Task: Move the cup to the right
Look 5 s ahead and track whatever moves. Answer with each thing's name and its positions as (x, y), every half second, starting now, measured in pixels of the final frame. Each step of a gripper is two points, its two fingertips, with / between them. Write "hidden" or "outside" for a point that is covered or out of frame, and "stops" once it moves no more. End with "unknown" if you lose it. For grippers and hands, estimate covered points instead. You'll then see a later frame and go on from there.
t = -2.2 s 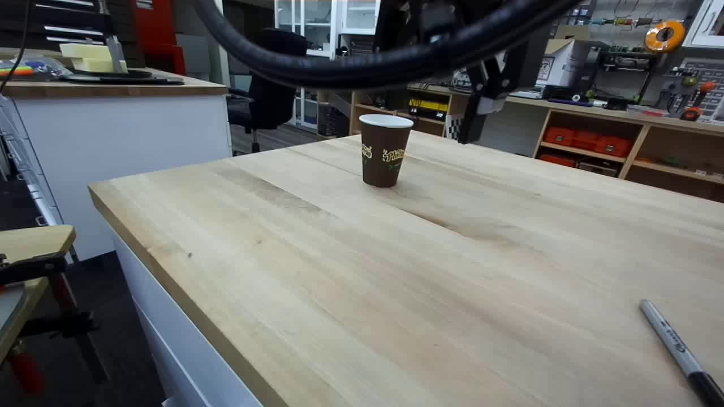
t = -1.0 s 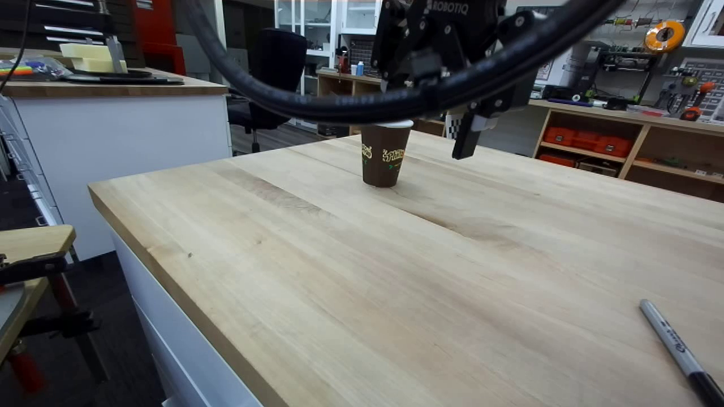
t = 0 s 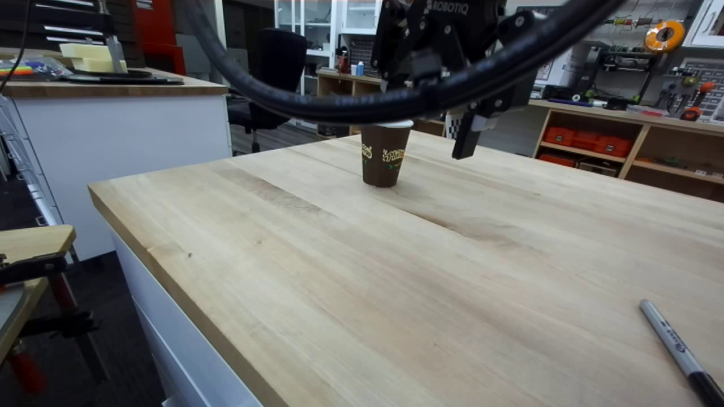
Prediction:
brown paper cup: (384, 150) (384, 150) (384, 150) (384, 150) (384, 150) (384, 150) (384, 150) (384, 150) (385, 150) (390, 149) (401, 147)
black robot gripper: (462, 157)/(390, 121) (461, 158)/(390, 124) (460, 159)/(389, 126) (465, 151)/(405, 125) (464, 112)/(421, 97) (443, 94)/(405, 80) (448, 120)/(410, 100) (441, 143)/(406, 120) (438, 142)/(402, 120) (449, 154)/(413, 132) (448, 160)/(425, 141)

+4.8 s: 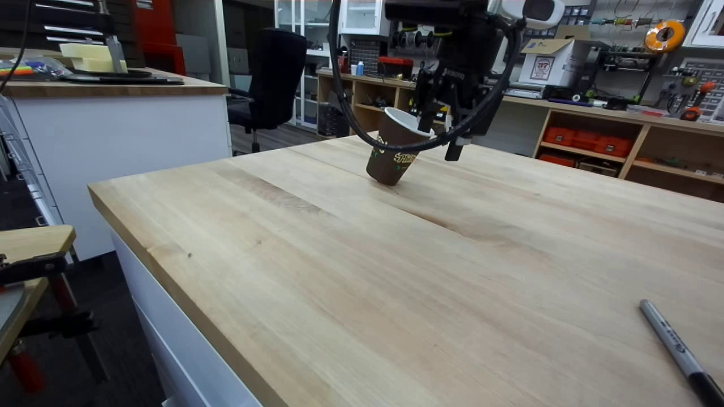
brown paper cup: (397, 147) (406, 148) (411, 151) (455, 159) (511, 164) (565, 184) (606, 197) (627, 199) (637, 222) (640, 236) (640, 237)
black robot gripper: (451, 161)/(422, 137) (444, 159)/(430, 146) (445, 149)/(439, 144) (491, 142)/(486, 138) (550, 144)/(544, 139) (606, 161)/(598, 156) (653, 172)/(643, 167) (678, 174)/(667, 169) (696, 180)/(667, 169) (661, 171)/(622, 158) (591, 151)/(551, 138)

